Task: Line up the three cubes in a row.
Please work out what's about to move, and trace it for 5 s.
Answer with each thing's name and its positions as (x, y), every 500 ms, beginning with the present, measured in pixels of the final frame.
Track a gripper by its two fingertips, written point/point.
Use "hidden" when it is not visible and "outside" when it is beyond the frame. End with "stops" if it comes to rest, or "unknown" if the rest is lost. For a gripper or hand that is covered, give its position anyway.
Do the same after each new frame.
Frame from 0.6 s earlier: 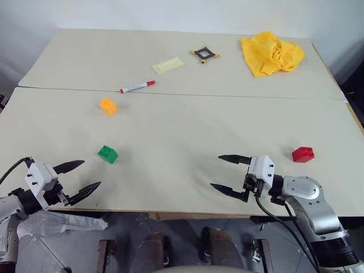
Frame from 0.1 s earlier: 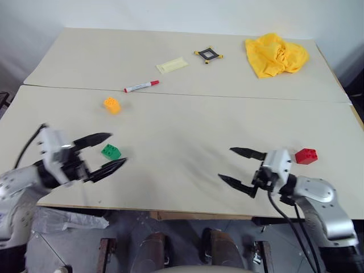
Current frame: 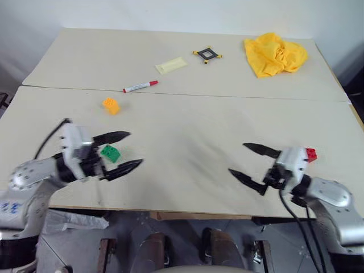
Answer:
red toy block: (306, 156) (307, 157) (309, 157) (309, 157) (287, 147) (239, 138) (225, 140) (224, 139) (224, 140) (227, 140) (231, 141)
green toy block: (110, 153) (112, 153) (114, 152) (115, 151) (113, 152) (110, 153) hidden (107, 155) (107, 155) (116, 147) (131, 135)
left gripper: (131, 133)/(143, 160) (155, 140)/(165, 168) (180, 148)/(186, 176) (190, 151)/(195, 179) (186, 147)/(192, 175) (175, 145)/(182, 172) (156, 136)/(167, 163) (83, 159)/(103, 176) (69, 163)/(91, 176) (103, 145)/(119, 157) (128, 132)/(138, 140)
right gripper: (242, 144)/(228, 169) (275, 148)/(262, 163) (307, 152)/(296, 157) (310, 153)/(299, 156) (289, 143)/(280, 150) (240, 130)/(236, 144) (223, 124)/(225, 145) (221, 135)/(224, 164) (233, 141)/(232, 172) (240, 140)/(237, 170) (241, 144)/(237, 173)

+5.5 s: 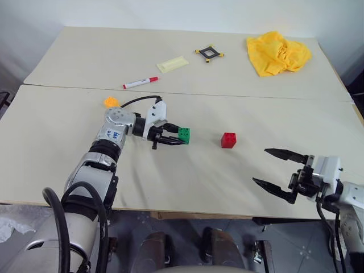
orange toy block: (112, 105) (115, 104) (111, 105) (112, 105) (114, 104) (110, 106) (112, 105) (123, 108) (143, 133) (150, 134) (157, 135)
left gripper: (183, 130)/(185, 142) (189, 132)/(192, 146) (149, 119)/(157, 138) (53, 139)/(81, 144) (74, 120)/(99, 123) (90, 97)/(110, 105) (105, 102)/(120, 109) (119, 108)/(127, 113) (140, 127)/(142, 140) (140, 121)/(143, 138) (139, 116)/(144, 136)
right gripper: (264, 150)/(252, 178) (267, 154)/(252, 182) (249, 138)/(235, 167) (227, 122)/(216, 150) (222, 123)/(212, 151) (225, 123)/(213, 150) (230, 124)/(216, 151) (233, 128)/(220, 155) (242, 136)/(231, 164) (247, 136)/(237, 165) (252, 137)/(243, 165)

